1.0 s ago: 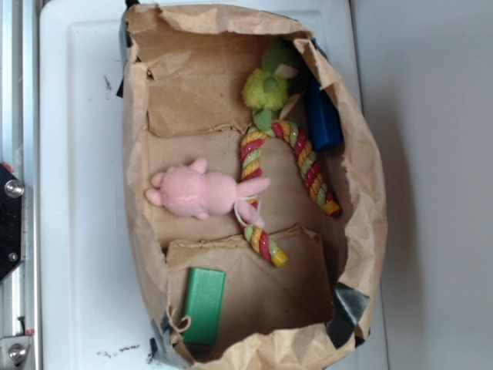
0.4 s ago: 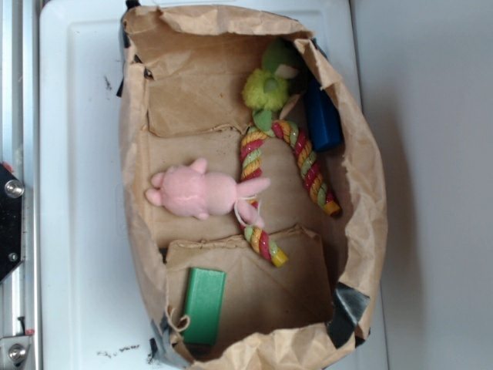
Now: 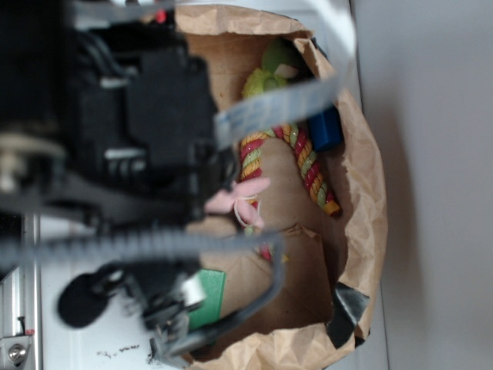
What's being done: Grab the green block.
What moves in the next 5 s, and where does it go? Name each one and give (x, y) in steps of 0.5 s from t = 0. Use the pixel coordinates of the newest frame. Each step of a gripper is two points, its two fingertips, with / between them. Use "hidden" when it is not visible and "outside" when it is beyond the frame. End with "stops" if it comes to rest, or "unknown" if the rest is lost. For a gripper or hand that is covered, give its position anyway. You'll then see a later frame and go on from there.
black robot gripper: (196, 285)/(143, 139) (274, 222)/(217, 132) (279, 217)/(221, 134) (284, 211)/(225, 137) (289, 207)/(227, 143) (297, 243)/(239, 187) (281, 285)/(225, 231) (273, 294)/(217, 240) (262, 297)/(206, 245) (250, 310)/(196, 259) (239, 328)/(189, 277)

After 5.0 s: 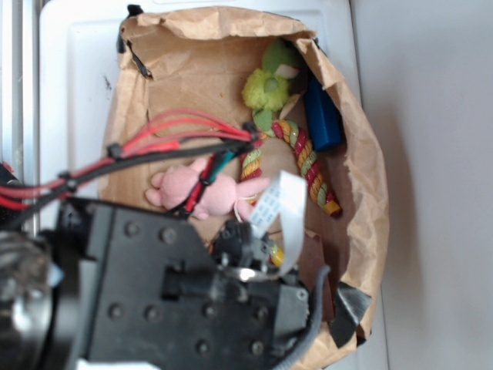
black robot gripper: (239, 328)/(189, 277) (235, 328)/(186, 280) (231, 328)/(182, 283) (228, 324)/(182, 287) (225, 319)/(184, 292) (223, 314)/(185, 297) (223, 314)/(185, 297) (222, 314)/(186, 297) (222, 314)/(186, 297) (226, 294)/(189, 274) (231, 270)/(191, 245)

